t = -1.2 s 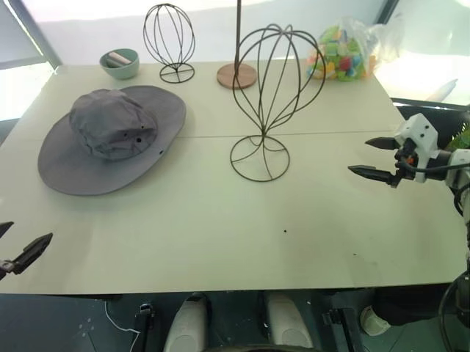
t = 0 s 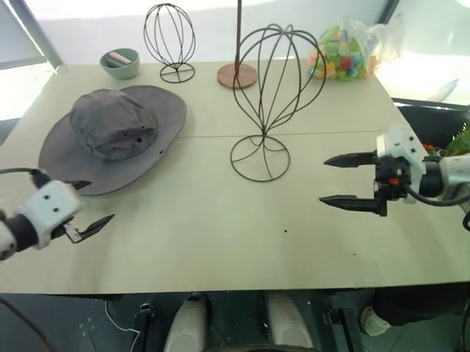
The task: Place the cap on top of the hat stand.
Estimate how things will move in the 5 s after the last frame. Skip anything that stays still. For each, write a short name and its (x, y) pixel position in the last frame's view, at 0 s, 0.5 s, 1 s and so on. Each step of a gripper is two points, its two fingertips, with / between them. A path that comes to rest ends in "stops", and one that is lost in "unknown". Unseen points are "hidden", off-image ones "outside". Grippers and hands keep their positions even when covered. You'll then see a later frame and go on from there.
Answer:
grey wide-brimmed hat: (112, 138) (120, 136) (120, 136) (159, 99) (209, 52) (258, 6) (273, 34) (273, 74) (276, 100) (280, 105) (273, 108)
left gripper: (92, 183)/(115, 214) (118, 162)/(133, 190) (127, 162)/(141, 180) (145, 116)/(156, 128) (166, 58)/(174, 66) (187, 0)/(191, 4) (206, 31)/(207, 34) (222, 70)/(221, 74) (231, 109)/(229, 113) (226, 120)/(225, 135) (212, 123)/(215, 152)
right gripper: (323, 163)/(319, 199) (323, 158)/(315, 196) (324, 149)/(314, 187) (351, 131)/(336, 170) (385, 110)/(363, 150) (418, 89)/(391, 130) outside outside outside outside outside

